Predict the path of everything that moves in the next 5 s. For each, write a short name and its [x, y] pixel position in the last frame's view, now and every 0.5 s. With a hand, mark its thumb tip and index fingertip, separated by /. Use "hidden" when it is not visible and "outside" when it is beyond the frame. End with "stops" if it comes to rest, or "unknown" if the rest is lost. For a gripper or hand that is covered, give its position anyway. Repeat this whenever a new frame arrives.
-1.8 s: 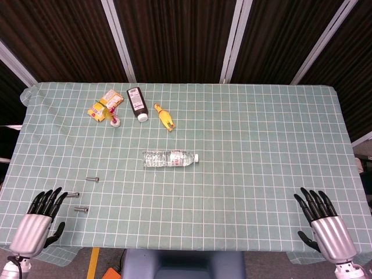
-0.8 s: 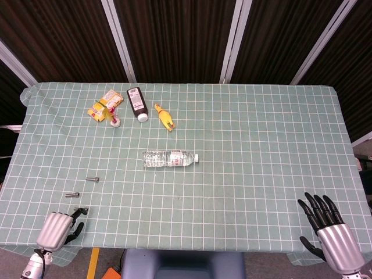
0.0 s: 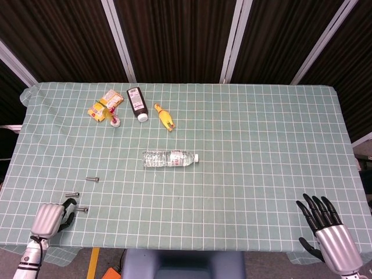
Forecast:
silver metal bolt: [82, 209] [82, 209] [82, 209] [83, 209] [85, 211] [86, 212] hidden hidden [91, 211] stops
left robot hand: [73, 213]/[76, 203] [76, 212]/[77, 207] [76, 211]/[76, 207] [77, 212]/[77, 207] [78, 214]/[79, 208] [82, 213]/[84, 208] [86, 213]/[90, 208] [88, 213]/[94, 204] [84, 206]/[88, 194] [76, 198]/[77, 188] [71, 199]/[71, 191]

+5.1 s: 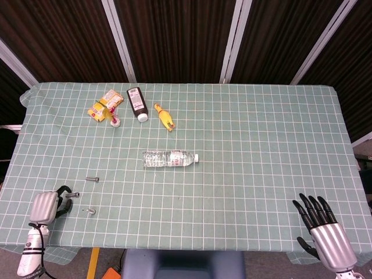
silver metal bolt: [73, 195] [73, 195] [74, 194] [76, 194] [81, 196] [82, 196] stops
left robot hand: [70, 199]/[70, 192] [69, 198]/[69, 194] [69, 197]/[69, 192] [71, 197]/[71, 192] [77, 198]/[77, 192] [78, 198]/[78, 192] [81, 198]/[82, 192] [83, 198]/[86, 186] [89, 186]/[91, 175] [91, 181]/[92, 172] [86, 180]/[86, 174]

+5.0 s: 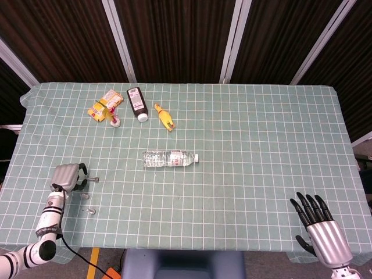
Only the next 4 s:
left robot hand: [86, 180]/[86, 174] [88, 182]/[88, 177] [88, 181]/[88, 177] [88, 181]/[87, 177] [86, 181]/[86, 176] [85, 180]/[85, 175] [86, 180]/[88, 174] [87, 180]/[90, 174] [87, 180]/[93, 167]

